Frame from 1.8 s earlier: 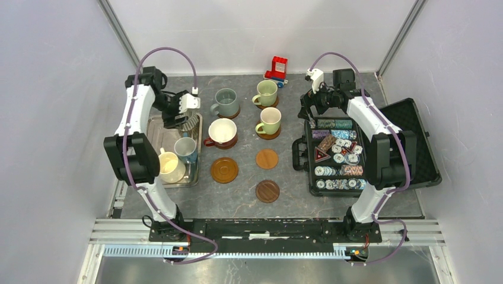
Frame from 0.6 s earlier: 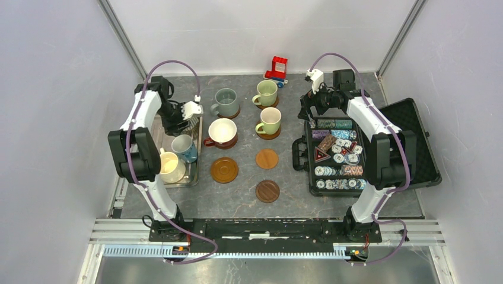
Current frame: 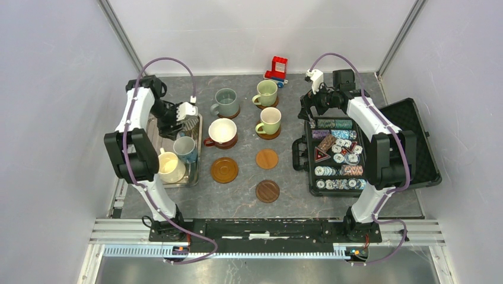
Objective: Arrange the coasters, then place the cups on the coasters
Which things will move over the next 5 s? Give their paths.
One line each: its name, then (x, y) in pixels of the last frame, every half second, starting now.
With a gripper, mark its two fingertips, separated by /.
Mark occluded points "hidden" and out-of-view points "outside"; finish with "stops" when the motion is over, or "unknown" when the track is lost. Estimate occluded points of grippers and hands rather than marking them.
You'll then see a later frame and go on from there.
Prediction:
blue mug: (186, 149) (186, 150) (186, 150) (186, 151) (184, 150) (183, 149) (183, 149) (183, 149) (185, 150) (186, 142) (187, 123)
robot's left gripper: (176, 126)/(176, 139) (182, 118)/(186, 130) (186, 128)/(190, 135) (182, 133)/(185, 140) (171, 136)/(176, 142) (152, 131)/(158, 139) (160, 136)/(162, 147) (169, 139)/(169, 151) (173, 146)/(172, 156) (173, 150)/(173, 153) (171, 138)/(171, 140)

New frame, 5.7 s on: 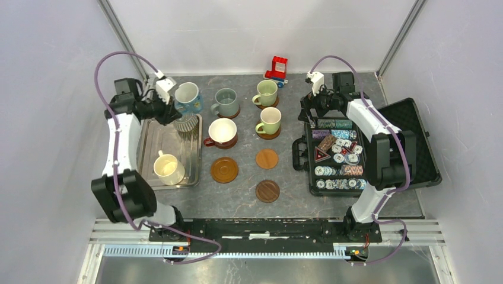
blue mug: (188, 97) (237, 125) (265, 145) (267, 149) stops
robot's left gripper: (180, 113)/(182, 115) (227, 140)/(229, 142) (250, 156)/(252, 158) (254, 160)/(256, 162) (255, 162)/(256, 165) (253, 156)/(259, 165) (242, 147)/(253, 165) (189, 95)/(202, 106) (158, 94)/(171, 98) (161, 105)/(172, 108) (154, 113)/(166, 117)
robot's right gripper: (299, 118)/(311, 107) (304, 113)/(318, 103) (307, 116)/(321, 107) (307, 117)/(322, 108) (308, 120)/(322, 111) (310, 119)/(325, 111) (311, 120)/(326, 111) (311, 119)/(325, 111) stops

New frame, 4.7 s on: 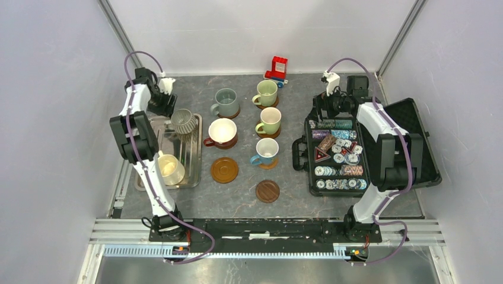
grey ribbed cup: (182, 121) (183, 122) (183, 122) (184, 122) (182, 118) (190, 99) (229, 138) (249, 163) (260, 178) (268, 189) (268, 188)
robot's left gripper: (162, 114)/(173, 118) (149, 113)/(164, 118) (161, 124)/(172, 132) (170, 132)/(176, 138) (172, 133)/(174, 135) (172, 113)/(174, 115) (217, 150)/(218, 153) (233, 181)/(235, 184) (246, 192)/(247, 195) (247, 196)/(249, 199) (249, 195)/(251, 198)
robot's right gripper: (308, 117)/(322, 108) (308, 117)/(322, 109) (308, 116)/(322, 108) (308, 116)/(322, 108) (308, 117)/(322, 109) (310, 116)/(324, 106) (316, 120)/(332, 111) (318, 126)/(335, 116) (318, 125)/(335, 116) (318, 128)/(334, 118) (318, 130)/(334, 120)

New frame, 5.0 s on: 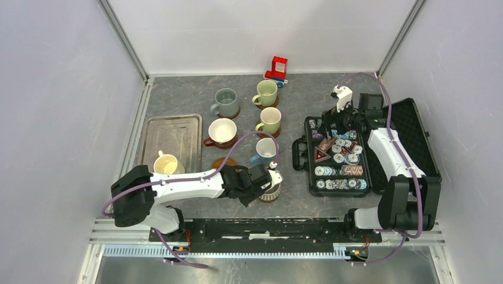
robot's left gripper: (249, 195)/(251, 198) (249, 198)/(250, 201) (249, 196)/(252, 202) (251, 197)/(256, 207) (243, 184)/(253, 200) (213, 144)/(227, 160) (148, 124)/(164, 129) (147, 135)/(160, 138) (151, 149)/(162, 152) (142, 165)/(152, 167) (124, 168)/(138, 176)
robot's right gripper: (318, 130)/(334, 120) (318, 130)/(334, 120) (318, 131)/(335, 121) (318, 131)/(335, 121) (318, 133)/(334, 122) (316, 125)/(331, 114) (314, 119)/(329, 110) stops

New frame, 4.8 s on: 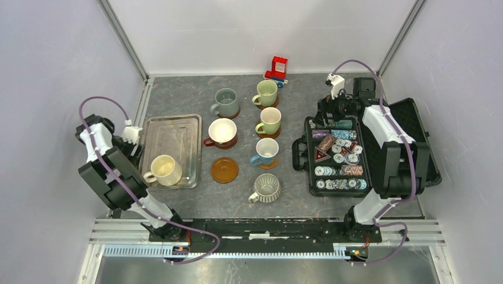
cream mug: (165, 170) (165, 166) (166, 162) (166, 158) (194, 149) (215, 167) (220, 168) stops
robot's left gripper: (123, 168)/(138, 173) (140, 170)/(149, 181) (153, 177)/(157, 183) (154, 173)/(156, 175) (180, 160)/(182, 162) (200, 175)/(202, 177) (205, 176)/(207, 178) (208, 176)/(210, 179) (207, 174)/(213, 181) (203, 178)/(210, 190) (202, 174)/(210, 189)

